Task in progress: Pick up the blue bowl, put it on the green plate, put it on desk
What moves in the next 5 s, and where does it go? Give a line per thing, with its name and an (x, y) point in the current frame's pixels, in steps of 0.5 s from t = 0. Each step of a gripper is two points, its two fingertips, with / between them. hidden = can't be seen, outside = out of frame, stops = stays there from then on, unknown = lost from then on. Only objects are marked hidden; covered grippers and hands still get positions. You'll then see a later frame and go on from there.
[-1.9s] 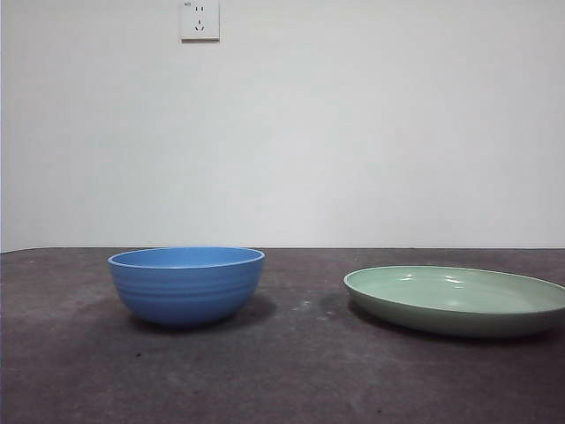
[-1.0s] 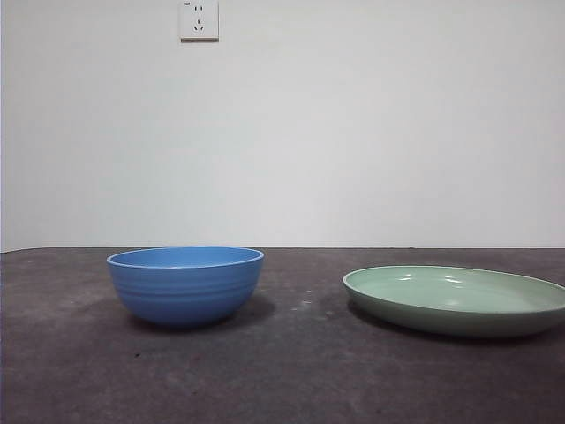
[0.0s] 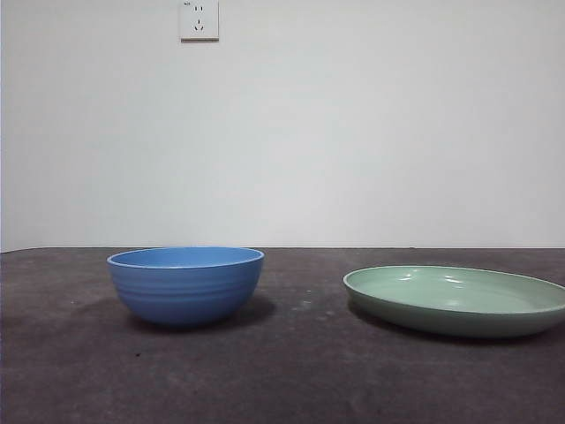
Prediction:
blue bowl: (185, 286) (185, 286) (185, 286) (185, 286) (185, 286) (185, 286) (185, 286) (183, 284) (263, 143) (388, 200) (439, 256)
left gripper: outside outside outside (4, 70)/(34, 11) (28, 108)/(85, 55) (73, 177)/(133, 148) (99, 253)/(152, 239) (120, 272)/(134, 274) (202, 140)/(212, 139) (325, 197)/(333, 197) (371, 252)/(379, 253)

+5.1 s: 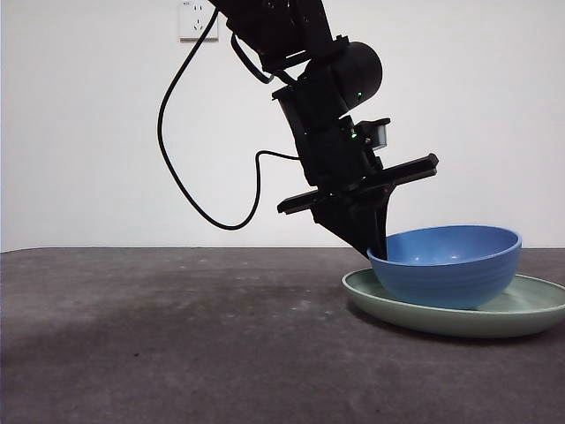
left gripper: (376, 263)/(384, 264) (366, 263)/(396, 255) (317, 95)/(355, 78) outside (146, 56)/(168, 0) stops
right gripper: outside outside outside outside outside outside outside outside (541, 265)/(563, 277) (537, 292)/(559, 301) (537, 289)/(549, 294)

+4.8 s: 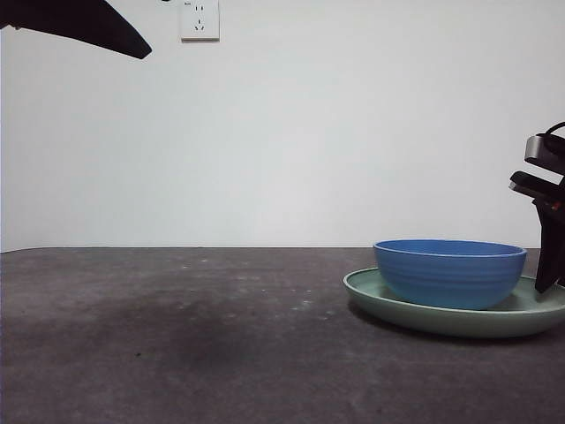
blue bowl: (450, 276) (443, 273) (433, 260) (414, 205) (338, 184) (296, 229) (263, 267) (263, 272) stops
green plate: (456, 301) (453, 300) (449, 288) (425, 233) (344, 213) (300, 259) (265, 297) (266, 301) stops
left gripper: (147, 55)/(168, 0) (144, 57)/(166, 1) (142, 59)/(165, 2) (142, 59)/(165, 2) (142, 59)/(165, 2) (141, 60)/(164, 2) (140, 60)/(163, 3) (139, 62)/(163, 3) (134, 65)/(160, 6) stops
right gripper: (539, 292)/(552, 298) (535, 284)/(546, 289) (527, 260)/(538, 264) (506, 214)/(514, 218) (430, 197)/(437, 201) (390, 242)/(397, 246) (358, 279)/(366, 283) (357, 283)/(368, 288) (356, 260)/(377, 272) (382, 158)/(402, 172) (437, 67)/(456, 90)

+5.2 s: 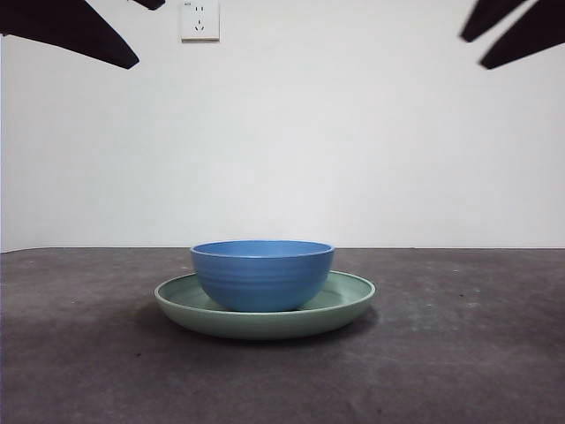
left gripper: (134, 65)/(160, 6) (134, 65)/(160, 6) (137, 59)/(156, 13) (144, 42)/(150, 31) (144, 42)/(150, 32) outside outside outside outside outside outside
right gripper: (463, 39)/(483, 66) (494, 25)/(510, 56) (496, 27)/(509, 55) (496, 34)/(503, 44) stops

